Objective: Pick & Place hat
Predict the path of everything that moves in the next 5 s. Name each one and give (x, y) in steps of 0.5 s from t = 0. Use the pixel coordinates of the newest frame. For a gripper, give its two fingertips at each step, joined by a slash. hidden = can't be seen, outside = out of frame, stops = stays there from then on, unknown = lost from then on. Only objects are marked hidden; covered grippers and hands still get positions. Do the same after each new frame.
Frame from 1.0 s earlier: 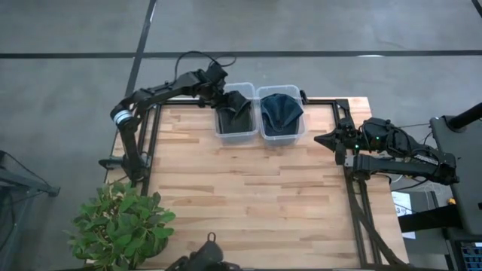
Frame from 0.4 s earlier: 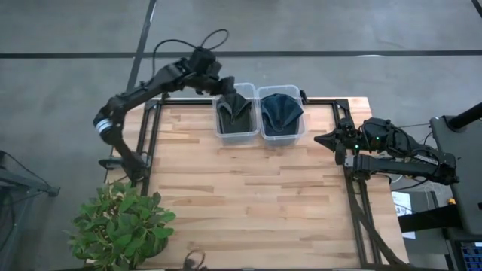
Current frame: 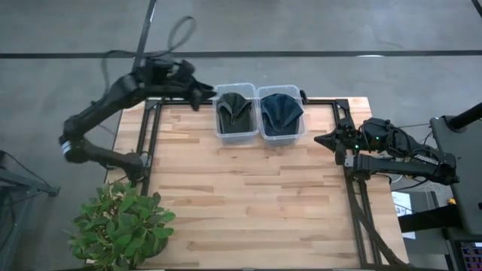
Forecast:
robot's left gripper: (213, 88)/(216, 92) (188, 104)/(190, 109) (193, 124)/(192, 130) (195, 143)/(193, 149) (178, 138)/(177, 145) (187, 142)/(187, 148) (189, 144)/(190, 150) (190, 145)/(190, 152) stops
robot's right gripper: (314, 139)/(314, 139) (314, 139)/(314, 139) (314, 136)/(314, 136) (315, 139)/(315, 139) (330, 141)/(330, 141) (316, 148)/(316, 148) (309, 151)/(309, 150) (305, 146)/(305, 146) stops

